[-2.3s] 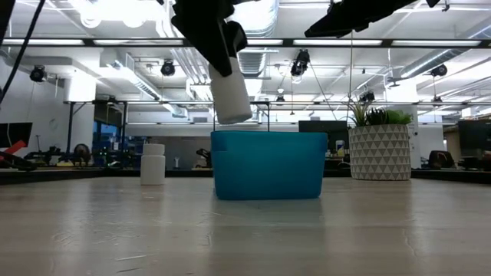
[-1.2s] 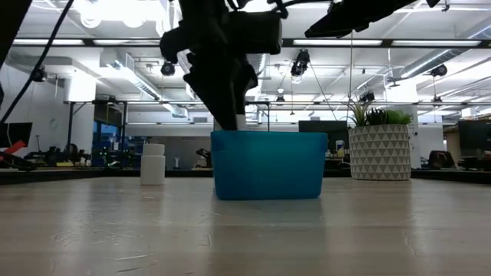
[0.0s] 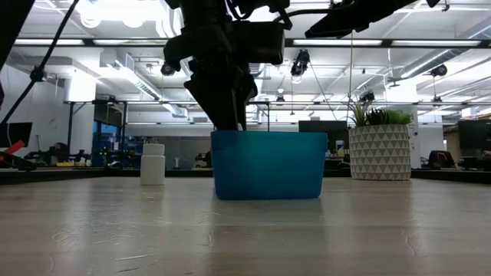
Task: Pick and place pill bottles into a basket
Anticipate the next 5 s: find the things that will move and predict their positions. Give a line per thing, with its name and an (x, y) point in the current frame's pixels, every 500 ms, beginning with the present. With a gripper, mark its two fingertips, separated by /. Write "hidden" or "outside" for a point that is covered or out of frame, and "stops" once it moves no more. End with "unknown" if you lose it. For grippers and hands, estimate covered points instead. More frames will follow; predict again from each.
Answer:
robot's left gripper: (239, 141)/(232, 138) (238, 150)/(231, 148) (242, 145)/(233, 141) (246, 111)/(237, 100) (236, 51)/(232, 40) (204, 70)/(201, 66) (172, 89)/(160, 90) (165, 94)/(155, 91) (161, 118)/(152, 115) (161, 125)/(153, 122) (157, 140)/(150, 138)

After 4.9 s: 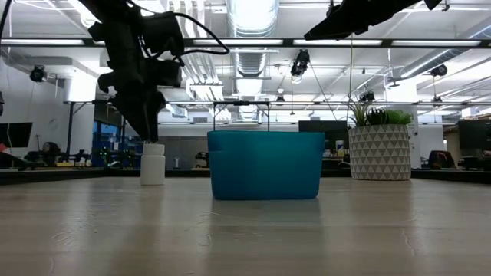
white pill bottle: (153, 164) (153, 165) (153, 165) (153, 165) (154, 162) (161, 144) (176, 110) (191, 89) (210, 81) (239, 77) (258, 89)
robot's left gripper: (154, 140)/(145, 138) (151, 169)/(144, 169) (162, 164)/(155, 164) (155, 165)/(148, 164) (157, 161)/(153, 161) (162, 143)/(158, 142) (186, 104)/(181, 100) (202, 79)/(196, 73) (216, 82)/(210, 76) (250, 60)/(243, 53) (271, 76)/(264, 71)
robot's right gripper: (309, 34)/(304, 38) (309, 34)/(304, 38) (309, 34)/(304, 38) (310, 34)/(304, 38) (309, 34)/(304, 38) (309, 34)/(304, 38) (309, 38)/(305, 41) (308, 46)/(307, 47) (318, 53)/(322, 52) (345, 49)/(351, 48) (353, 47)/(359, 47)

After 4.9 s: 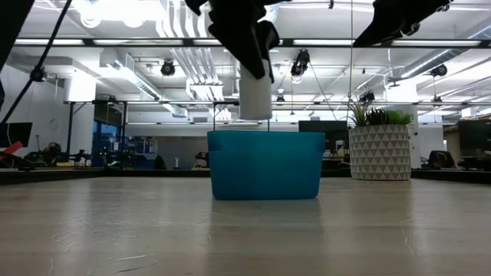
white pill bottle: (255, 90) (267, 90) (277, 98) (285, 99) (288, 133) (288, 143) hidden hidden hidden hidden hidden
robot's left gripper: (265, 80)/(258, 74) (276, 78)/(270, 73) (291, 81)/(285, 76) (294, 79)/(288, 74) (296, 125)/(290, 123) (296, 129)/(291, 128) (301, 148)/(295, 148) (298, 151)/(290, 152) (302, 135)/(294, 134) (289, 71)/(282, 64) (258, 20)/(255, 15)
robot's right gripper: (354, 46)/(360, 46) (353, 47)/(359, 47) (353, 47)/(358, 47) (352, 48)/(358, 47) (351, 48)/(357, 48) (352, 48)/(357, 48) (351, 49)/(357, 48) (350, 50)/(356, 50) (350, 50)/(356, 50) (350, 50)/(356, 49) (346, 44)/(350, 45)

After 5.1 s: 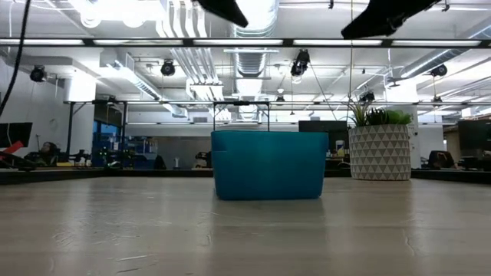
robot's left gripper: (247, 23)/(245, 20) (209, 13)/(209, 10) outside outside outside outside outside (111, 11)/(106, 8) (120, 75)/(116, 74) (120, 81)/(116, 80) (120, 82)/(116, 81)
robot's right gripper: (342, 37)/(344, 40) outside outside outside outside outside outside outside (378, 74)/(378, 74) stops

